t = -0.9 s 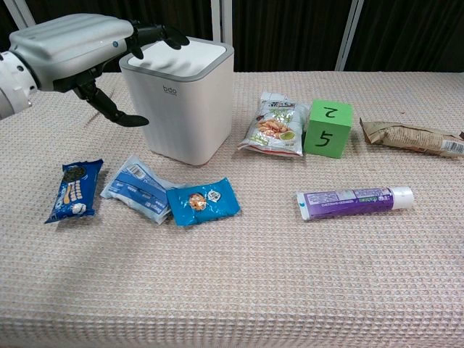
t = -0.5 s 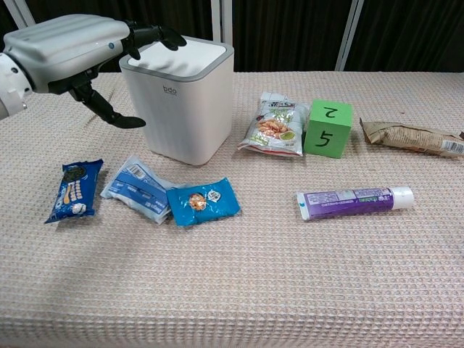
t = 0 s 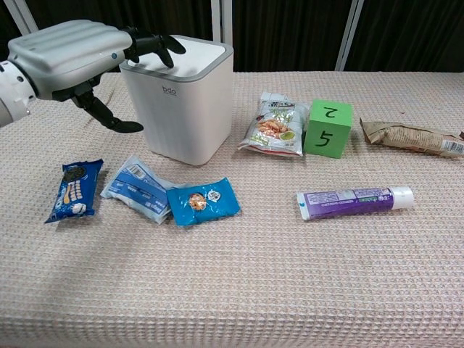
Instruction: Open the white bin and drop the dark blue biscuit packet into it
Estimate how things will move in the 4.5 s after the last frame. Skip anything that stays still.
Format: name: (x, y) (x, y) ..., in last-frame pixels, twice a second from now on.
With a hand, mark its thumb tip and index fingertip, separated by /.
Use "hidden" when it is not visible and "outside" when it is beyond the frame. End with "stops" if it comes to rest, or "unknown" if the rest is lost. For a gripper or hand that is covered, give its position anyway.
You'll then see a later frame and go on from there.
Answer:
dark blue biscuit packet: (75, 191) (75, 191) (75, 191) (75, 191) (80, 184) (73, 191) (53, 141) (96, 16) (184, 19) hidden
white bin lid: (178, 58) (176, 53) (194, 31) (197, 26) stops
five-fingered robot hand: (142, 128)/(184, 51) (138, 117)/(181, 38) (73, 153)/(117, 74) (86, 212)/(127, 142) (83, 222)/(121, 159) (82, 204)/(99, 176) (67, 153)/(78, 121) (114, 25)/(125, 0) (198, 33)/(207, 0) (167, 51)/(199, 0)

